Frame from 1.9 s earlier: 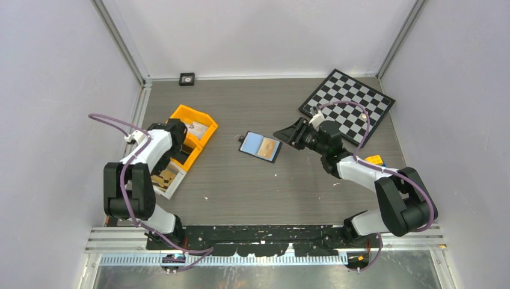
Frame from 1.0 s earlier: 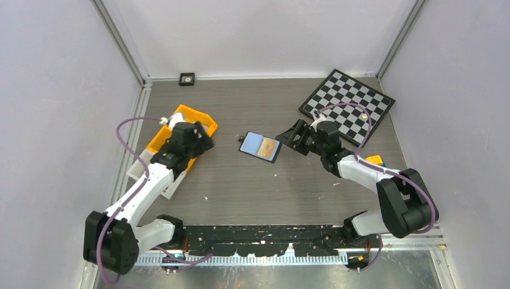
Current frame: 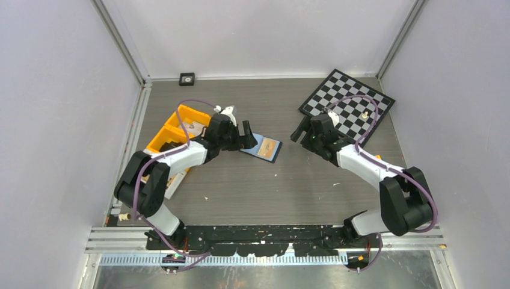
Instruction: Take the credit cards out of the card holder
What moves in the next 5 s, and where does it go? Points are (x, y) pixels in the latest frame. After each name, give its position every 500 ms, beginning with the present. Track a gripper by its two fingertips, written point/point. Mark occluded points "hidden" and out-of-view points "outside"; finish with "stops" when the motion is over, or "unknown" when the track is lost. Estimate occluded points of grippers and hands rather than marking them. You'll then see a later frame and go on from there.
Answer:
black card holder with blue sleeves: (261, 147) (261, 147) (262, 147) (264, 148) (265, 148) (267, 149) (262, 140) (259, 131) (265, 128) (265, 129) (265, 132)
orange credit card: (268, 148) (268, 148) (269, 150) (270, 151) (271, 152) (272, 153) (271, 142) (270, 131) (274, 129) (275, 130) (273, 134)
robot's left gripper: (238, 144)/(256, 142) (238, 143)/(255, 140) (245, 139)/(257, 137) (250, 140)/(259, 138) (255, 142)/(262, 140) (259, 147)/(262, 145) (257, 142)/(259, 140) (259, 129)/(259, 127) (259, 127)/(259, 125) (259, 129)/(259, 127) (258, 132)/(259, 130)
robot's right gripper: (292, 137)/(309, 146) (279, 147)/(291, 153) (273, 145)/(283, 151) (273, 144)/(282, 150) (273, 144)/(282, 149) (272, 141)/(287, 149) (272, 142)/(286, 152) (268, 138)/(277, 147) (269, 133)/(272, 138) (272, 133)/(275, 136) (276, 134)/(277, 135)

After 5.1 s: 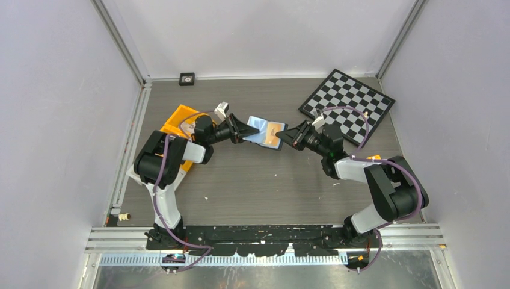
orange credit card: (273, 134) (275, 136) (276, 137) (276, 136) (274, 134) (273, 134) (272, 134) (270, 133) (267, 131) (262, 130) (252, 129)
robot's left gripper: (258, 132)/(259, 130) (232, 131)/(236, 125) (260, 137)/(263, 136) (259, 141)/(262, 140) (258, 136)/(260, 134) (264, 137)/(266, 136) (266, 137)/(267, 136) (263, 133)/(264, 133) (260, 132)/(260, 132) (258, 131)/(258, 130) (248, 131)/(248, 131)

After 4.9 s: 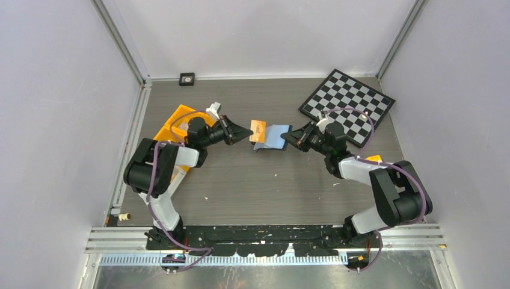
black card holder with blue sleeves: (273, 137) (276, 140) (276, 140) (276, 140) (277, 140) (276, 140) (271, 139) (268, 141) (271, 147) stops
orange credit card: (257, 131) (237, 125) hidden hidden hidden (165, 178) (165, 181) (165, 182) hidden hidden hidden
robot's left gripper: (252, 132)/(252, 131) (231, 126)/(231, 126) (178, 135)/(178, 134) (154, 158)/(154, 158) (149, 165)/(153, 159) (167, 157)/(177, 145) (223, 137)/(230, 132) (252, 143)/(258, 141) (257, 151)/(265, 150) stops
robot's right gripper: (283, 135)/(283, 136) (285, 138)/(285, 138) (286, 138)/(286, 138) (286, 138)/(286, 138) (287, 138)/(287, 138) (286, 138)/(286, 138) (279, 137)/(280, 137) (280, 140)/(280, 140) (280, 142)/(285, 147) (281, 141)/(281, 141) (279, 143)/(281, 146)

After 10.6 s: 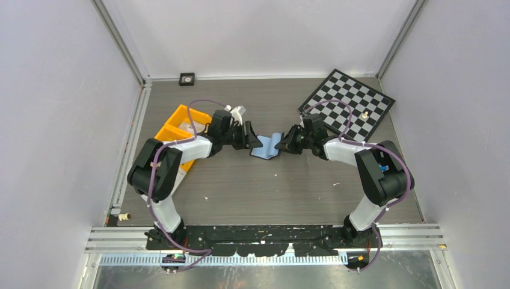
robot's left gripper: (255, 146)/(262, 145) (242, 144)/(254, 142) (251, 142)/(257, 141) (255, 145)/(257, 145) (260, 147)/(262, 147) (256, 147)/(259, 147) (257, 147)/(259, 147) (256, 149)/(260, 148) (254, 144)/(259, 144) (250, 145)/(262, 146) (220, 135)/(241, 141)
robot's right gripper: (276, 147)/(277, 148) (277, 148)/(277, 148) (274, 145)/(282, 150) (278, 148)/(278, 148) (273, 147)/(274, 148) (271, 144)/(280, 148) (266, 147)/(276, 151) (264, 147)/(275, 151) (271, 150)/(273, 151) (275, 149)/(276, 150) (300, 129)/(313, 131)

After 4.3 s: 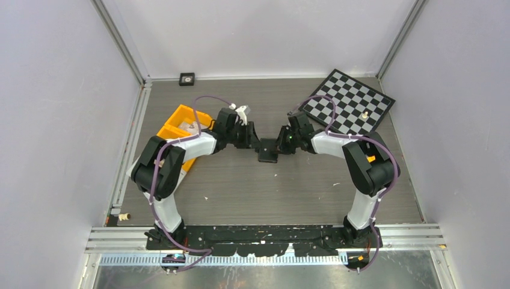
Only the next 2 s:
robot's left gripper: (255, 146)/(262, 145) (233, 137)/(253, 141) (193, 132)/(216, 136) (180, 147)/(203, 147) (181, 139)/(203, 140)
robot's right gripper: (272, 151)/(273, 151) (290, 132)/(301, 134) (332, 129)/(351, 136) (334, 145)/(352, 148) (337, 135)/(356, 141)

